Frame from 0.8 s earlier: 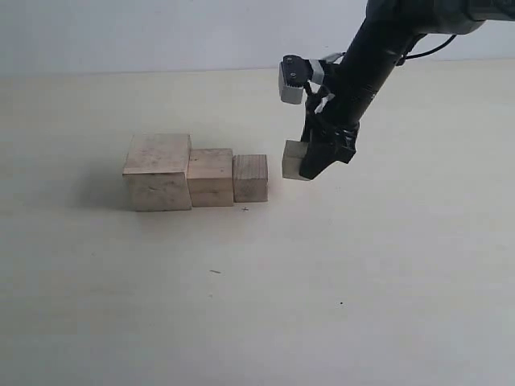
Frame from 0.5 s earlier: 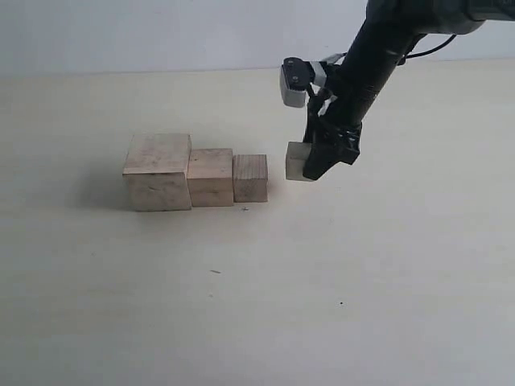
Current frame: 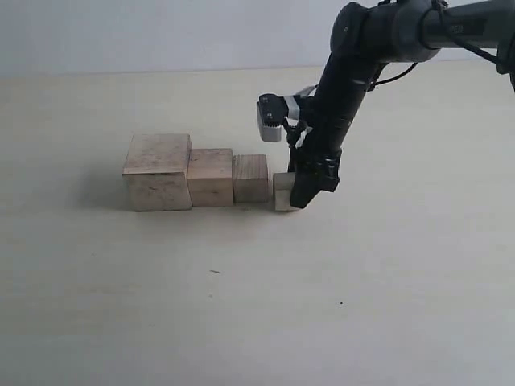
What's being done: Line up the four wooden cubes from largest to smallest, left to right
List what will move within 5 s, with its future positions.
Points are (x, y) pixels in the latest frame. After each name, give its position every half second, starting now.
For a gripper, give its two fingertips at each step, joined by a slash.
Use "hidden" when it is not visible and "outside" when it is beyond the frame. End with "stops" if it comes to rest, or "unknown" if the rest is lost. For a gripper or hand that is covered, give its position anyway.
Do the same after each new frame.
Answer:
smallest wooden cube: (287, 191) (283, 181) stops
robot's right gripper: (298, 207)/(293, 188) (290, 198)/(288, 178) (289, 203)/(290, 171) (302, 161)/(314, 137) (310, 178)/(324, 164) (316, 186)/(316, 186) (303, 187)/(304, 187) (300, 186)/(301, 186) (298, 186)/(298, 186) (324, 132)/(324, 132) (319, 41)/(319, 41)

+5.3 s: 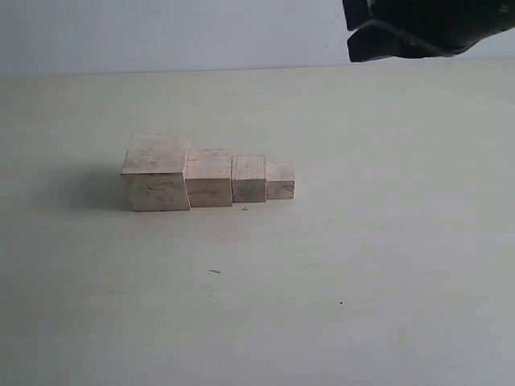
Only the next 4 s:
robot's right gripper: (349, 49)/(350, 49) (366, 35)/(367, 35) outside outside outside outside outside outside outside

